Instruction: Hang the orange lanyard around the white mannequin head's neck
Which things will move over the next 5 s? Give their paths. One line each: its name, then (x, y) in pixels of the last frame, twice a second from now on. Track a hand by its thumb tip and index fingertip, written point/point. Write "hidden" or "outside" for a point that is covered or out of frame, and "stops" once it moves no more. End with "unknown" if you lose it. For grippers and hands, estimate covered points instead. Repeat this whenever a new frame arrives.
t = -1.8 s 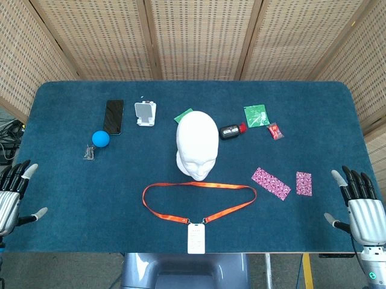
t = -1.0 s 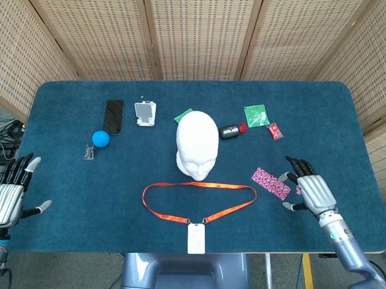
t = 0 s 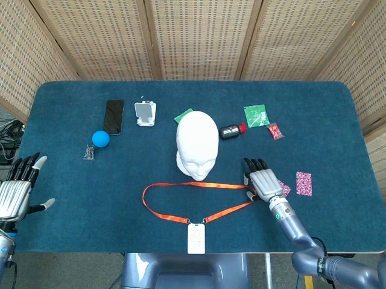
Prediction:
orange lanyard with white badge: (197, 214) (197, 214) (197, 214) (197, 214) (197, 214) (197, 214) (197, 215) (197, 217) (196, 215) (196, 193) (195, 165)
left robot hand: (54, 199)/(46, 157) (54, 199)/(46, 157) (97, 190)/(95, 165) (135, 184)/(138, 174) (154, 185)/(156, 180) (158, 186)/(159, 183) (157, 185)/(158, 182) (156, 185)/(158, 182) (159, 180)/(160, 177) (155, 159)/(156, 155) (149, 135)/(149, 131)
right robot hand: (247, 192)/(246, 184) (247, 188)/(247, 185) (246, 188)/(246, 185) (245, 188)/(245, 185) (244, 187)/(244, 184) (243, 187)/(243, 184) (242, 191)/(242, 188) (241, 196)/(242, 193) (241, 196)/(241, 193) (237, 177)/(237, 173) (233, 151)/(233, 147)

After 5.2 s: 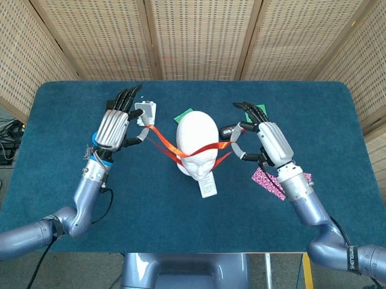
orange lanyard with white badge: (194, 161) (195, 146) (195, 134) (197, 140) (200, 160) (200, 160) (200, 160) (200, 160) (200, 160) (200, 161) (201, 169)
left robot hand: (147, 129)/(147, 125) (148, 120)/(148, 116) (147, 116)/(147, 112) (150, 117)/(149, 90) (140, 129)/(130, 82) (100, 149)/(87, 101) (67, 172)/(51, 126) (65, 181)/(51, 134) (68, 181)/(55, 134) stops
right robot hand: (232, 144)/(232, 141) (236, 121)/(236, 117) (238, 104)/(239, 100) (236, 102)/(241, 87) (249, 113)/(259, 76) (283, 134)/(286, 103) (289, 167)/(278, 148) (260, 188)/(248, 175) (242, 192)/(231, 183) (235, 197)/(227, 189) (233, 212)/(224, 204)

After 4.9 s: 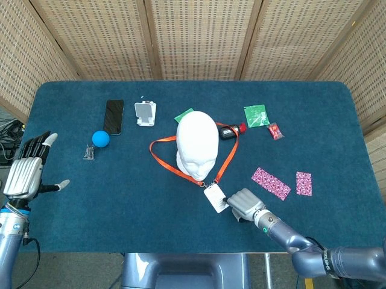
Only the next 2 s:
orange lanyard with white badge: (201, 168) (202, 177) (204, 182) stops
left robot hand: (69, 181)/(57, 134) (70, 182)/(59, 135) (72, 184)/(62, 137) (64, 194)/(52, 148) (59, 200)/(47, 155)
right robot hand: (233, 210)/(224, 202) (233, 226)/(222, 219) (243, 213)/(231, 205) (293, 207)/(289, 177) (323, 204)/(324, 160)

